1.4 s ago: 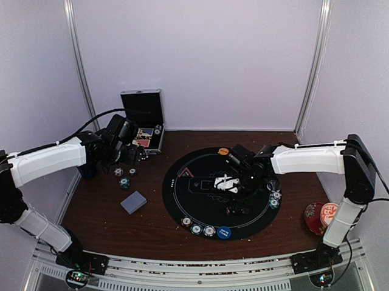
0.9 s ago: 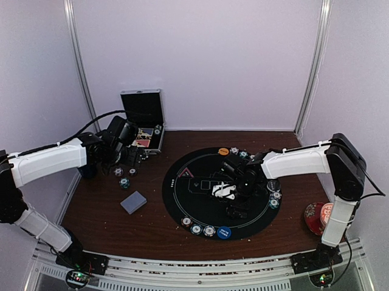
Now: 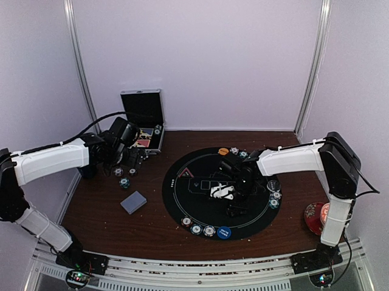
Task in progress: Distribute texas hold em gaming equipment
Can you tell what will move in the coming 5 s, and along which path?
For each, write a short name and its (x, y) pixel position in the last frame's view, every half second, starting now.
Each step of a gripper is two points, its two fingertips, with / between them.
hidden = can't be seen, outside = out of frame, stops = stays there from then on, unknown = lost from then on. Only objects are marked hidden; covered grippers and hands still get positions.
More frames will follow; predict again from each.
red and black poker chip: (230, 211) (242, 212) (254, 214) (266, 214) (269, 213) stops
left gripper: (132, 167)/(142, 165) (132, 167)/(142, 166) (131, 168)/(141, 167) (131, 169)/(141, 168) (131, 170)/(141, 169) (132, 171)/(141, 171) (133, 174)/(142, 174) (135, 177)/(144, 179) (135, 187)/(143, 191) (137, 197)/(145, 201) (135, 200)/(143, 204)
right gripper: (229, 215)/(230, 207) (240, 216)/(242, 209) (252, 218)/(254, 210) (264, 218)/(267, 210) (267, 217)/(270, 210) (268, 217)/(271, 209) (261, 207)/(266, 199) (237, 186)/(241, 178) (230, 185)/(235, 177) (231, 175)/(237, 169) (229, 176)/(235, 169)

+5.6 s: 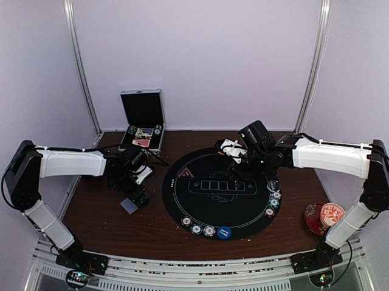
triangular all-in marker: (186, 173) (186, 173) (184, 174) (180, 175) (178, 175) (178, 176) hidden hidden (172, 181) stops
left gripper: (134, 202)/(142, 206) (131, 199)/(139, 204) (128, 195)/(137, 199) (128, 195)/(137, 199) (128, 195)/(137, 200) (127, 196)/(136, 202) (127, 197)/(137, 202) (129, 199)/(140, 205) (131, 202)/(143, 208) (131, 201)/(145, 207) (130, 197)/(145, 205)
right gripper: (226, 178)/(232, 171) (210, 171)/(216, 166) (193, 168)/(199, 164) (182, 177)/(185, 171) (178, 179)/(181, 172) (173, 172)/(179, 170) (174, 178)/(180, 174) (195, 174)/(202, 174) (215, 169)/(225, 173) (223, 167)/(237, 174) (221, 168)/(237, 174)

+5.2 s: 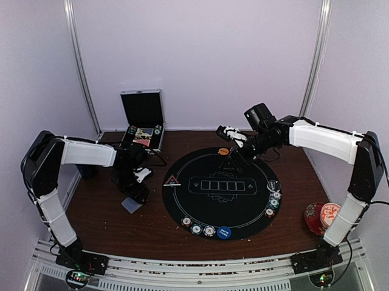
blue-backed card deck: (134, 202) (140, 196) (142, 193) (142, 193) (143, 194) (145, 196) (148, 199) (150, 199) (152, 194) (161, 194) (173, 196)
left gripper: (130, 196)/(145, 204) (136, 190)/(152, 198) (137, 188)/(153, 196) (137, 189)/(150, 197) (138, 190)/(150, 196) (141, 193)/(151, 198) (146, 196)/(155, 200) (148, 195)/(157, 199) (149, 191)/(158, 195) (158, 191)/(167, 194) (171, 194)/(179, 197)
right gripper: (220, 168)/(237, 173) (219, 166)/(236, 172) (218, 165)/(236, 170) (217, 164)/(235, 170) (216, 165)/(233, 171) (210, 169)/(224, 174) (199, 171)/(210, 174) (191, 177)/(201, 178) (187, 184)/(197, 184) (183, 186)/(193, 187) (181, 186)/(189, 188)

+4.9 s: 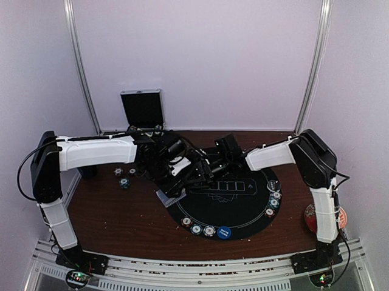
blue-backed card deck: (171, 196) (178, 195) (181, 196) (182, 197) (183, 196) (188, 187) (190, 183) (192, 179) (193, 177) (192, 184) (194, 186)
left gripper: (169, 193)/(177, 196) (175, 194)/(183, 197) (178, 195)/(186, 198) (179, 196)/(187, 198) (179, 198)/(186, 201) (177, 194)/(182, 199) (181, 191)/(185, 195) (184, 187)/(188, 192) (186, 185)/(189, 190) (183, 188)/(187, 193) (183, 191)/(187, 197)
right gripper: (181, 185)/(189, 187) (182, 188)/(190, 190) (182, 190)/(190, 192) (180, 193)/(188, 196) (181, 194)/(189, 197) (185, 184)/(191, 187) (187, 179)/(193, 182) (190, 174)/(195, 177) (191, 173)/(197, 176) (192, 181)/(196, 183) (193, 183)/(197, 185)

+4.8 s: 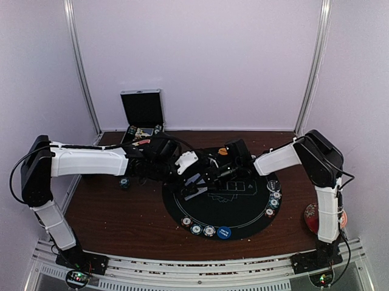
right gripper: (193, 184)/(198, 186) (192, 181)/(196, 184) (192, 182)/(196, 185) (191, 182)/(196, 185) (191, 182)/(196, 185) (191, 182)/(196, 185) (191, 184)/(195, 188) (192, 183)/(196, 186) (193, 184)/(195, 186) (196, 182)/(197, 184) (201, 177)/(202, 179)

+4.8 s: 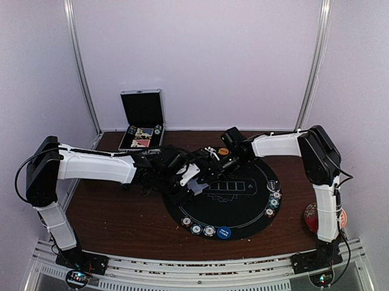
blue-backed card deck: (190, 189) (190, 189) (189, 189) (184, 179) (179, 179) (177, 182) stops
blue-backed playing card: (196, 183) (203, 177) (209, 170) (213, 163) (216, 168) (229, 186) (243, 208) (252, 226) (247, 227) (244, 227) (244, 227)
left gripper: (184, 193)/(188, 198) (184, 193)/(187, 198) (183, 193)/(187, 198) (178, 185)/(182, 190) (174, 184)/(177, 190) (172, 187)/(176, 193) stops
right gripper: (198, 181)/(199, 182) (205, 173)/(206, 174) (213, 164)/(214, 166) (218, 158)/(218, 160) (220, 162)/(221, 164) (232, 179)/(234, 181) (245, 200)/(246, 201) (252, 218)/(254, 219) (247, 219)/(249, 220) (241, 217)/(247, 219) (225, 196)/(232, 198)

